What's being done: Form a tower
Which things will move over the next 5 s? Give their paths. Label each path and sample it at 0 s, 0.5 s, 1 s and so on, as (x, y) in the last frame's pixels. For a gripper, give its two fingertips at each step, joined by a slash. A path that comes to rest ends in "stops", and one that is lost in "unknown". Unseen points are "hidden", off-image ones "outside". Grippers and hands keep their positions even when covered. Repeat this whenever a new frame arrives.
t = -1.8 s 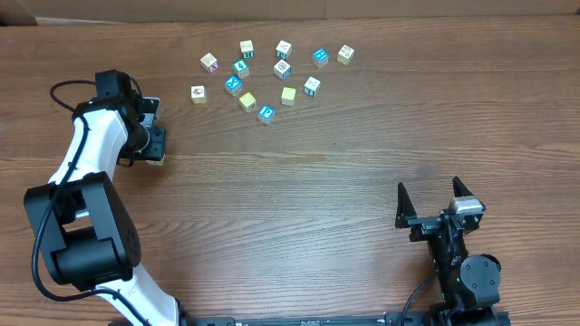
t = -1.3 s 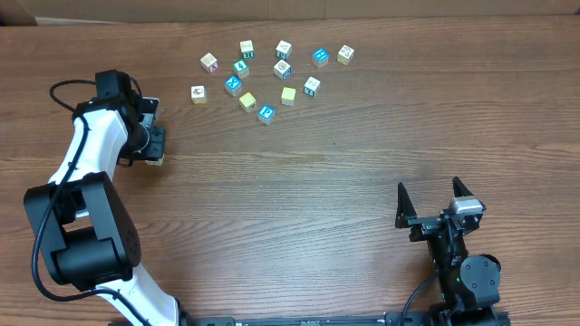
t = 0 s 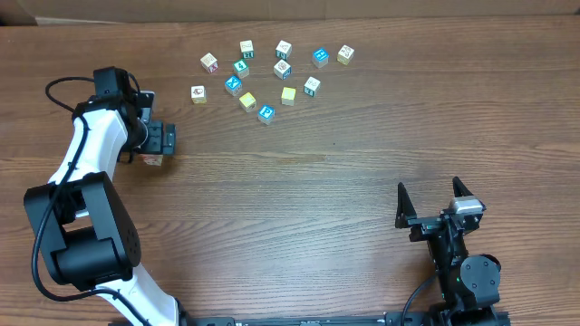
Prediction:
robot's left gripper: (129, 143)/(170, 143) (152, 119)/(189, 114) (229, 121)/(264, 118) (277, 146)/(312, 152) (303, 155)/(303, 155) (303, 148)/(303, 148) (266, 69)/(292, 65) (259, 92)/(282, 85) (253, 110)/(272, 101) (257, 117)/(271, 110) (251, 128)/(267, 125)

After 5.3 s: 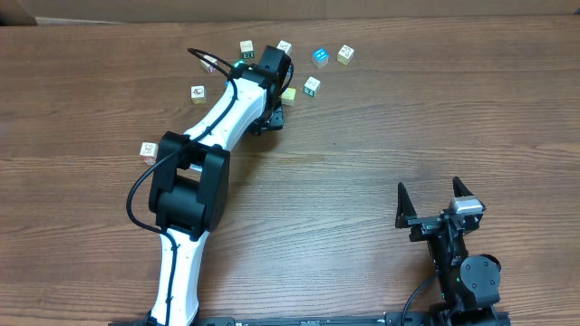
robot's left gripper: (248, 125)/(270, 123) (252, 120)/(263, 118) (239, 124)/(246, 123) (184, 77)/(193, 77) (131, 76)/(141, 75) (130, 97)/(139, 96) (138, 120)/(146, 120) (129, 130)/(137, 130) (133, 133)/(141, 133) (138, 137)/(146, 138) (141, 139)/(148, 139)

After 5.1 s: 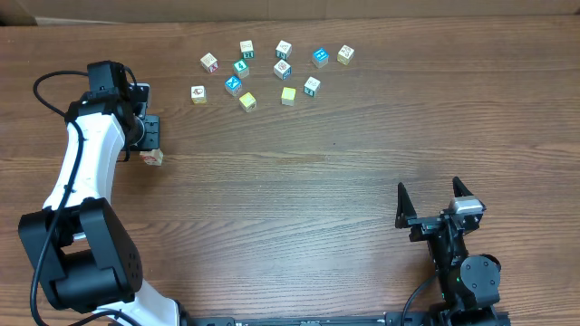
robot's left gripper: (141, 139)/(148, 139) (141, 140)/(148, 140) (141, 140)/(148, 140) (141, 140)/(148, 140) (142, 142)/(149, 142) (142, 142)/(149, 142) (143, 143)/(151, 143) (142, 143)/(154, 143) stops

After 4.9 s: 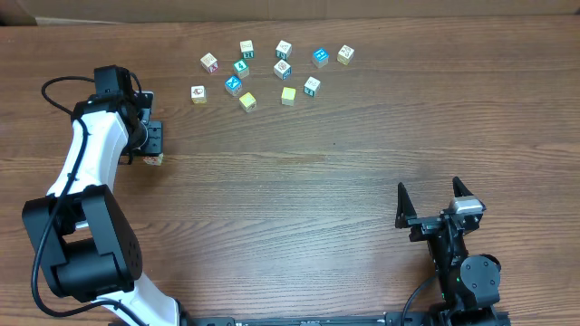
robot's left gripper: (140, 147)/(155, 147) (140, 147)/(154, 147) (114, 122)/(156, 123) (108, 71)/(156, 62) (113, 72)/(160, 61) (113, 72)/(160, 61) (113, 72)/(160, 61) (113, 72)/(160, 61) (113, 72)/(160, 61) (107, 51)/(154, 40) (139, 44)/(156, 40)

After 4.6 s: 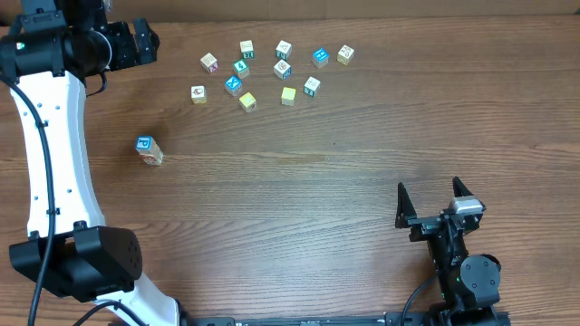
yellow-topped letter block: (247, 102) (247, 102) (247, 102) (247, 102) (247, 102) (247, 102) (247, 102) (247, 103) (246, 114) (245, 142) (245, 146)
robot's left gripper: (107, 52)/(154, 40) (157, 42)/(162, 41) (232, 48)/(239, 48) (235, 76)/(257, 75) (235, 95)/(255, 89) (232, 98)/(253, 88) (240, 105)/(254, 99) (240, 105)/(253, 101) (239, 120)/(250, 119) (241, 150)/(251, 149) (237, 153)/(256, 153)

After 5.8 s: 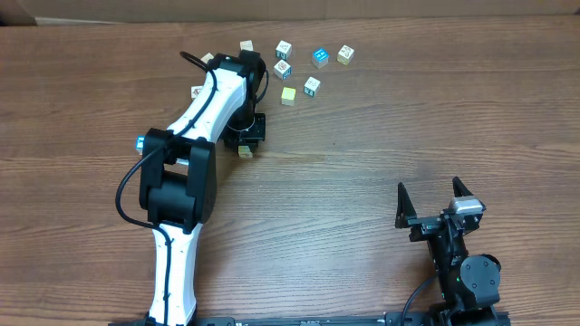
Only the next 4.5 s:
robot's left gripper: (243, 151)/(252, 151) (240, 143)/(250, 144) (233, 126)/(243, 126) (246, 140)/(254, 141) (246, 155)/(254, 155) (242, 157)/(256, 157) (241, 152)/(257, 152) (244, 151)/(252, 151) stops

